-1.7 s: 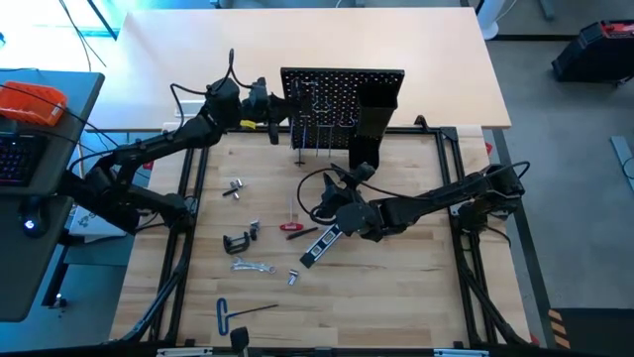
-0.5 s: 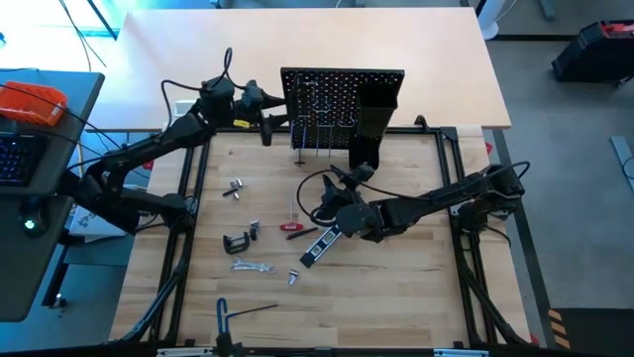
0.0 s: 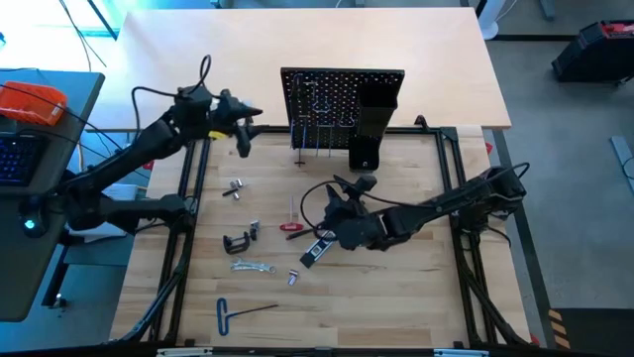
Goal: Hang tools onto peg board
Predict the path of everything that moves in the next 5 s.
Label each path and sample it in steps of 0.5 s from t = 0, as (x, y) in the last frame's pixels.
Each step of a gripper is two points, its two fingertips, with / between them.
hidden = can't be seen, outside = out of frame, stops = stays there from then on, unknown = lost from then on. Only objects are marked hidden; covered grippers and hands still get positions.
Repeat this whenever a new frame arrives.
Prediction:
black and red pen: (302, 233) (302, 233) (302, 233) (302, 233) (302, 233) (302, 232) (303, 226) (304, 220) (305, 210) (299, 199) (288, 191)
black and silver spirit level: (327, 240) (327, 240) (327, 240) (327, 240) (332, 247) (339, 256) stops
robot's left gripper: (261, 112)/(267, 126) (245, 143)/(250, 157) (255, 187)/(256, 199) (262, 204)/(261, 216) (265, 209)/(264, 223) (273, 216)/(272, 230) (285, 214)/(284, 228) (289, 212)/(288, 226) (295, 199)/(294, 214) (296, 192)/(295, 208) (293, 181)/(293, 199)
robot's right gripper: (328, 184)/(334, 176) (327, 209)/(331, 199) (317, 229)/(318, 219) (308, 233)/(308, 224) (310, 236)/(310, 229) (312, 234)/(312, 234) (313, 227)/(313, 227) (313, 220)/(313, 220) (314, 210)/(314, 210) (307, 200)/(307, 200) (295, 192)/(295, 192)

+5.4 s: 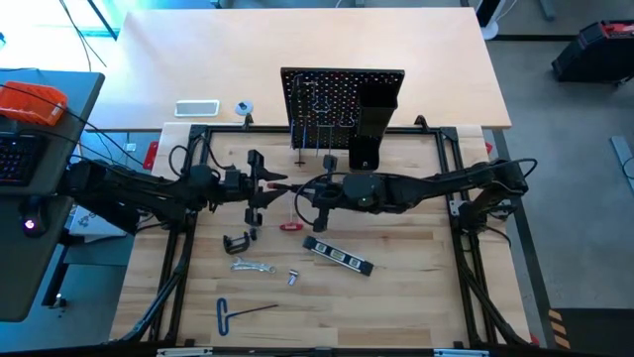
black and red pen: (286, 188) (286, 189) (293, 193) (299, 196) (301, 194) (320, 174) (345, 135) (370, 94) (377, 73) (376, 88) (381, 104)
robot's left gripper: (288, 178)/(288, 189) (288, 187)/(288, 190) (299, 190)/(298, 194) (309, 194)/(308, 198) (310, 192)/(309, 200) (291, 172)/(291, 193) (287, 182)/(286, 201) (289, 184)/(288, 203) (290, 185)/(289, 204) (289, 187)/(288, 205) (284, 199)/(281, 216)
robot's right gripper: (293, 189)/(293, 188) (293, 191)/(293, 188) (294, 192)/(296, 183) (295, 193)/(295, 190) (296, 190)/(296, 189) (310, 171)/(311, 169) (343, 122)/(345, 120) (367, 77)/(368, 76) (367, 67)/(368, 66) (364, 73)/(368, 69) (366, 78)/(373, 71)

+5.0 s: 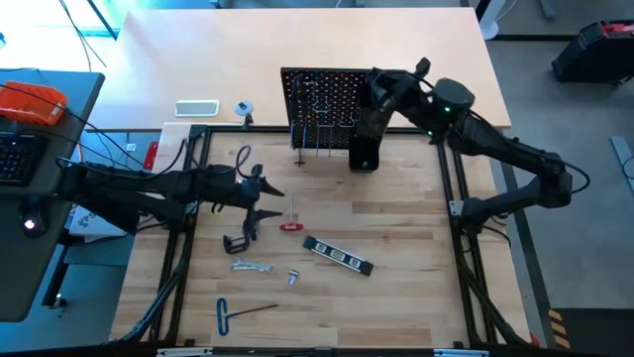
red T-handle hex key: (291, 220) (291, 220) (291, 220) (292, 221) (296, 225) (342, 185) (355, 177) stops
robot's left gripper: (285, 197)/(282, 214) (278, 219)/(275, 233) (283, 223)/(281, 236) (285, 223)/(284, 236) (289, 229)/(288, 233) (290, 230)/(290, 230) (289, 224)/(289, 224) (289, 225)/(289, 226) (292, 217)/(292, 225) (295, 211)/(295, 221) (295, 206)/(295, 217)
robot's right gripper: (366, 77)/(372, 71) (358, 124)/(363, 112) (362, 172)/(364, 161) (365, 205)/(366, 193) (360, 224)/(360, 212) (360, 230)/(361, 219) (373, 213)/(377, 204) (356, 222)/(360, 213) (344, 207)/(349, 201) (348, 203)/(355, 198) (347, 200)/(355, 194)

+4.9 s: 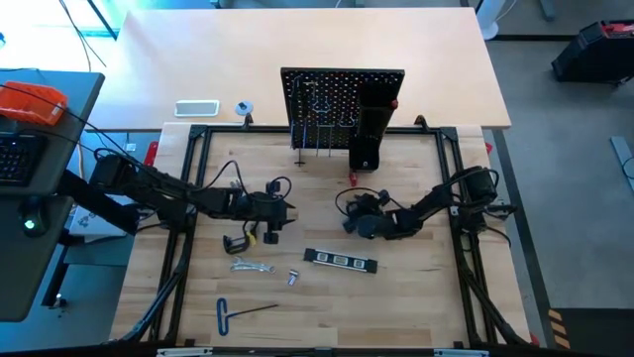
red T-handle hex key: (357, 178) (357, 178) (356, 178) (351, 182) (336, 197) (322, 210) (320, 215) (318, 218) (314, 219) (308, 218) (306, 218)
robot's left gripper: (295, 208)/(295, 219) (297, 203)/(297, 214) (298, 199)/(298, 210) (298, 203)/(298, 214) (300, 201)/(300, 212) (306, 216)/(307, 225) (308, 215)/(308, 225) (305, 206)/(305, 216) (300, 200)/(299, 208) stops
robot's right gripper: (347, 202)/(354, 196) (351, 191)/(362, 184) (349, 182)/(361, 176) (349, 183)/(354, 180) (342, 195)/(346, 193) (324, 212)/(328, 208) (324, 213)/(328, 209) (322, 221)/(325, 216) (318, 217)/(321, 211) (308, 217)/(309, 211) (309, 217)/(310, 211)

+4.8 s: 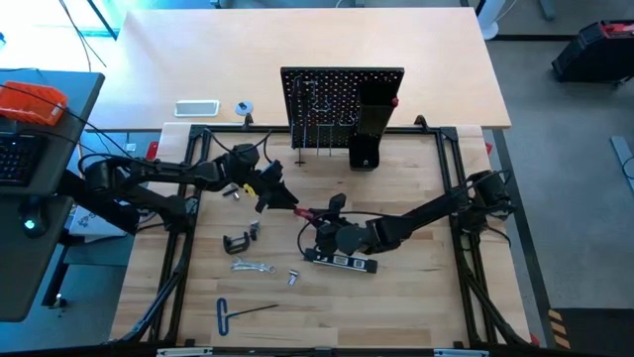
red T-handle hex key: (306, 218) (306, 218) (305, 218) (305, 218) (305, 217) (305, 217) (306, 217) (308, 211) (311, 206) (318, 188) (321, 144)
robot's left gripper: (298, 203)/(296, 208) (298, 205)/(296, 210) (298, 207)/(296, 212) (299, 211)/(298, 214) (300, 210)/(298, 215) (299, 212)/(298, 214) (300, 211)/(299, 213) (302, 206)/(301, 208) (305, 201)/(304, 202) (311, 184)/(311, 186) (317, 140)/(318, 143)
robot's right gripper: (309, 217)/(310, 211) (307, 217)/(308, 211) (306, 215)/(307, 209) (305, 216)/(306, 210) (306, 215)/(307, 209) (305, 215)/(306, 209) (307, 213)/(308, 207) (323, 203)/(328, 195) (336, 202)/(341, 194) (348, 215)/(354, 207) (361, 223)/(367, 214)

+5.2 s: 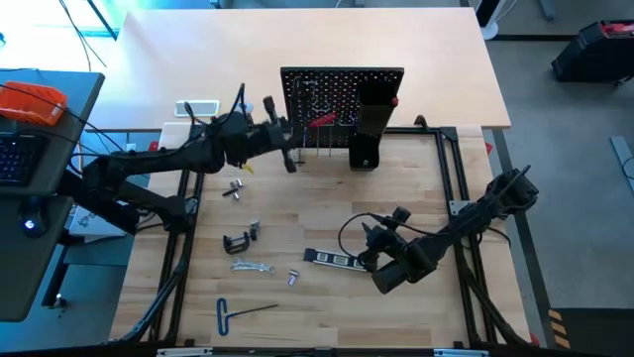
red T-handle hex key: (322, 125) (328, 106) (327, 102) (321, 104) stops
robot's left gripper: (314, 121)/(315, 124) (323, 101)/(324, 104) (319, 97)/(320, 100) (316, 99)/(318, 102) (317, 100)/(319, 105) (317, 102)/(320, 109) (325, 113)/(328, 124) (310, 139)/(311, 150) (263, 216)/(261, 226) (250, 273)/(248, 283) (246, 300)/(244, 310)
robot's right gripper: (363, 223)/(369, 214) (358, 224)/(364, 215) (358, 224)/(364, 215) (358, 224)/(364, 215) (358, 224)/(364, 216) (358, 225)/(364, 216) (358, 225)/(364, 216) (358, 225)/(363, 216) (352, 229)/(356, 220) (338, 257)/(339, 245) (335, 264)/(335, 252)

